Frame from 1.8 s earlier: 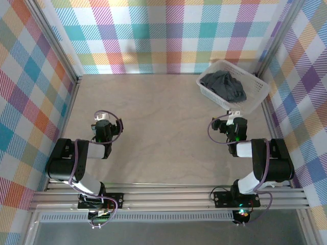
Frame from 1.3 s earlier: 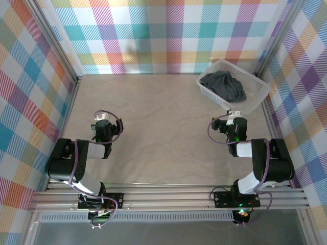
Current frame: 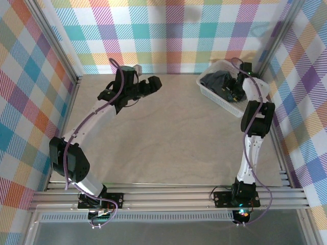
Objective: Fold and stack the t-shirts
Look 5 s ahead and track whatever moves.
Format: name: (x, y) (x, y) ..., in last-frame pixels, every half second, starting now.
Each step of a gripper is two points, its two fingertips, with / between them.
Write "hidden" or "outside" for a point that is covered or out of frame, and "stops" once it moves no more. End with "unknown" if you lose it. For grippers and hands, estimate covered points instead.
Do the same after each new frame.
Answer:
dark grey t-shirt: (223, 86) (227, 81) (231, 75) (227, 64) (187, 55) (144, 127) (144, 127) (144, 127) (144, 127) (148, 110) (149, 90)
white plastic basket: (234, 88) (238, 90) (242, 93) (246, 94) stops
robot's left gripper: (146, 89)/(159, 83) (143, 91)/(156, 85) (141, 97)/(154, 91) (138, 97)/(151, 92) (118, 95)/(134, 88) (120, 107)/(134, 102) (118, 125)/(130, 119) (118, 139)/(130, 132) (124, 136)/(131, 133) (122, 97)/(122, 97) (94, 62)/(95, 61)
robot's right gripper: (225, 90)/(233, 97) (230, 92)/(230, 92) (249, 91)/(249, 91) (241, 45)/(241, 45) (179, 56)/(184, 56) (179, 111)/(188, 114) (167, 128)/(176, 130) (168, 136)/(176, 137) (177, 134)/(177, 134) (185, 101)/(185, 101) (207, 61)/(207, 61)

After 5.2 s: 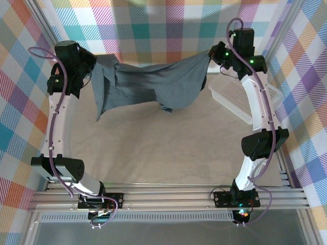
dark grey t-shirt: (149, 83) (160, 80) (177, 77) (170, 88) (147, 108) (147, 108) (145, 108) (135, 106) (123, 109) stops
robot's left gripper: (90, 57)/(90, 56) (107, 49)/(107, 49) (134, 28)/(134, 28) (111, 65)/(116, 52) (133, 112)/(141, 105) (179, 128)/(191, 125) (180, 140)/(189, 142) (130, 126)/(130, 126) (91, 122)/(92, 122) (87, 127)/(87, 127) (87, 127)/(87, 127)
robot's right gripper: (211, 52)/(211, 52) (212, 45)/(212, 45) (228, 33)/(228, 33) (123, 103)/(128, 104) (168, 92)/(172, 95) (192, 99)/(196, 102) (198, 95)/(202, 99) (193, 104)/(197, 107) (162, 108)/(169, 114) (151, 93)/(154, 100) (148, 98)/(151, 106)

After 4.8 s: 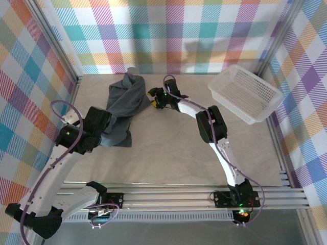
dark grey t-shirt: (122, 111) (122, 111) (130, 103) (138, 95) (149, 115) (148, 127) (152, 126) (152, 128) (152, 128) (145, 111) (131, 97)
robot's left gripper: (87, 127)/(87, 127) (87, 127)/(87, 127) (89, 114)/(89, 114) (85, 56)/(85, 55) (105, 131)/(105, 131) (102, 141)/(102, 140) (85, 135)/(86, 134) (86, 139)/(87, 138) (90, 141)/(90, 141) (93, 103)/(94, 103) (60, 80)/(61, 79)
robot's right gripper: (148, 95)/(151, 102) (144, 100)/(147, 106) (158, 89)/(158, 89) (184, 43)/(184, 43) (181, 127)/(181, 127) (177, 137)/(186, 141) (194, 148)/(200, 157) (193, 154)/(198, 163) (193, 161)/(194, 162) (192, 79)/(192, 79) (207, 53)/(207, 53)

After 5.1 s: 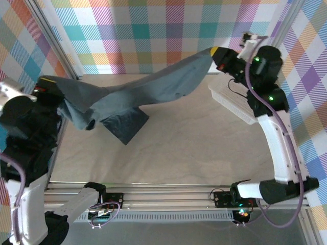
dark grey t-shirt: (128, 97) (153, 107) (149, 78) (140, 64) (140, 107) (143, 109) (160, 112) (164, 114) (159, 113) (154, 112) (154, 112)
robot's left gripper: (48, 79)/(48, 79) (75, 40)/(75, 40) (84, 32)/(85, 32) (76, 72)/(76, 71) (121, 138)/(128, 127) (109, 129)/(111, 125) (117, 131)/(120, 127) (118, 126)/(121, 123) (106, 118)/(115, 113) (124, 148)/(131, 136) (129, 141)/(131, 134)
robot's right gripper: (213, 49)/(213, 49) (205, 29)/(205, 29) (206, 20)/(206, 20) (229, 51)/(229, 51) (211, 111)/(216, 118) (178, 108)/(184, 111) (199, 118)/(205, 121) (205, 128)/(212, 132) (200, 126)/(208, 130) (196, 124)/(203, 127) (195, 129)/(203, 132)

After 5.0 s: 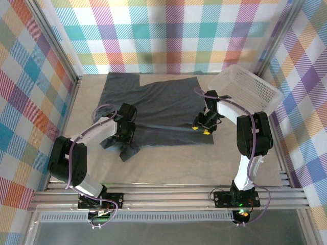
dark grey t-shirt: (154, 112) (154, 112) (151, 115) (150, 117) (150, 118) (150, 118) (151, 119) stops
robot's left gripper: (129, 141)/(131, 134) (124, 140)/(124, 140) (100, 160)/(100, 160) (99, 155)/(103, 152) (121, 164)/(129, 163) (125, 162)/(129, 162) (139, 164)/(139, 164) (154, 160)/(155, 160) (136, 159)/(144, 155) (133, 179)/(142, 176) (134, 176)/(134, 176)
robot's right gripper: (195, 129)/(203, 132) (195, 129)/(203, 132) (195, 128)/(203, 132) (195, 129)/(203, 132) (195, 130)/(202, 133) (195, 130)/(202, 133) (196, 130)/(204, 133) (198, 129)/(206, 132) (198, 130)/(205, 133) (201, 140)/(209, 143) (210, 142)/(218, 146)

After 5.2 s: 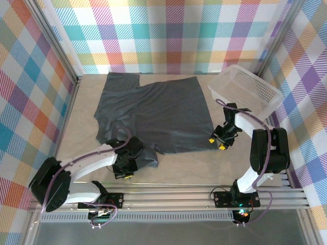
dark grey t-shirt: (152, 120) (152, 121) (152, 122) (152, 121) (153, 113) (153, 111) (153, 110) (152, 109) (152, 109) (153, 111) (155, 121)
robot's left gripper: (128, 176)/(129, 176) (120, 181)/(120, 181) (114, 181)/(115, 181) (116, 166)/(117, 165) (116, 134)/(116, 133) (114, 123)/(114, 123) (111, 119)/(111, 119) (110, 117)/(111, 117) (105, 132)/(110, 127) (109, 139)/(110, 137) (103, 148)/(105, 146)
robot's right gripper: (212, 142)/(219, 147) (214, 147)/(217, 149) (219, 146)/(219, 146) (219, 144)/(219, 144) (215, 123)/(215, 123) (212, 116)/(212, 116) (209, 112)/(209, 112) (209, 110)/(209, 110) (207, 109)/(214, 113) (201, 123)/(205, 125) (207, 139)/(211, 140)

